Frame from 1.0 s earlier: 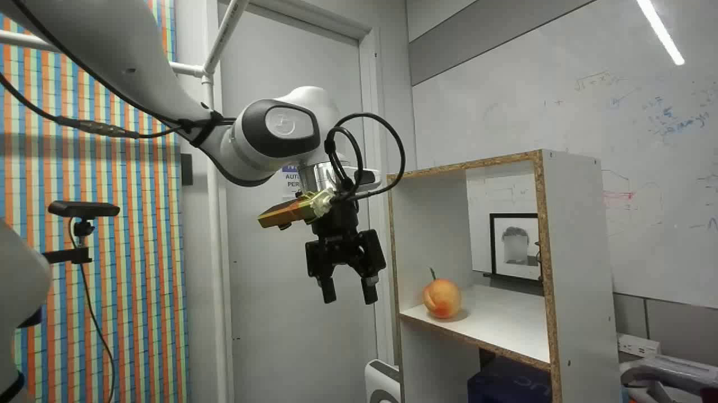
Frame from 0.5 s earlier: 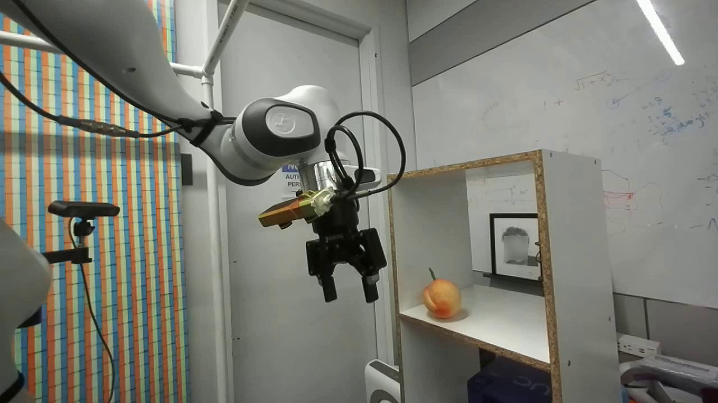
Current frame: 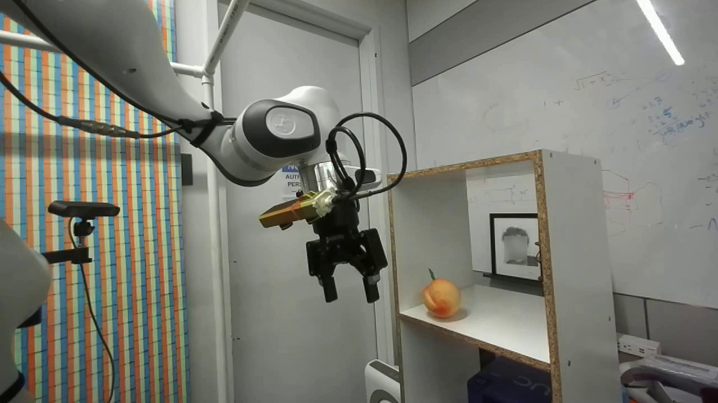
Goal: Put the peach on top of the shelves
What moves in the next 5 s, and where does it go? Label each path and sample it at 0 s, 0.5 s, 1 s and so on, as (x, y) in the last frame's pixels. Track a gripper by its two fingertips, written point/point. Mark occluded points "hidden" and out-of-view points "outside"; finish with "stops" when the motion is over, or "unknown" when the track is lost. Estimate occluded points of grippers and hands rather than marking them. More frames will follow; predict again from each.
orange peach with green stem: (442, 299) (442, 299) (442, 299) (442, 299) (442, 299) (447, 320) (447, 350) (452, 312) (457, 242) (440, 155) (434, 86)
gripper: (374, 300)/(335, 301) (423, 293)/(379, 293) (441, 285)/(397, 287) (457, 289)/(414, 293) (459, 301)/(424, 304) (476, 311)/(438, 314) (467, 364)/(428, 353) (468, 329)/(436, 311) (473, 260)/(447, 245) (453, 165)/(434, 156) (439, 87)/(427, 85)

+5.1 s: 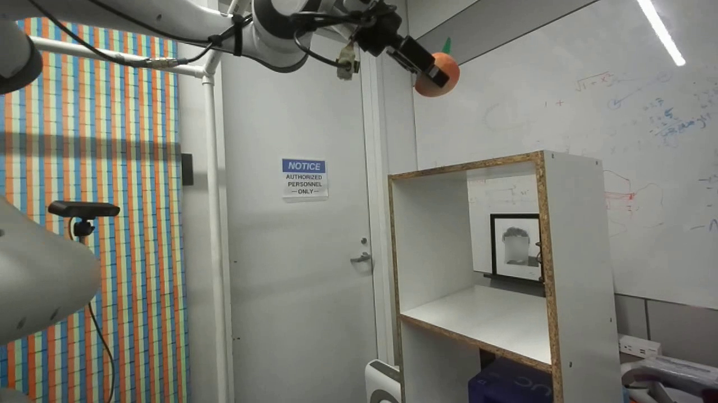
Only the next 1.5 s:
orange peach with green stem: (436, 74) (458, 117) (457, 143) (450, 153)
gripper: (446, 82)/(434, 80) (473, 132)/(460, 125) (463, 138)/(447, 133) (419, 119)/(409, 121)

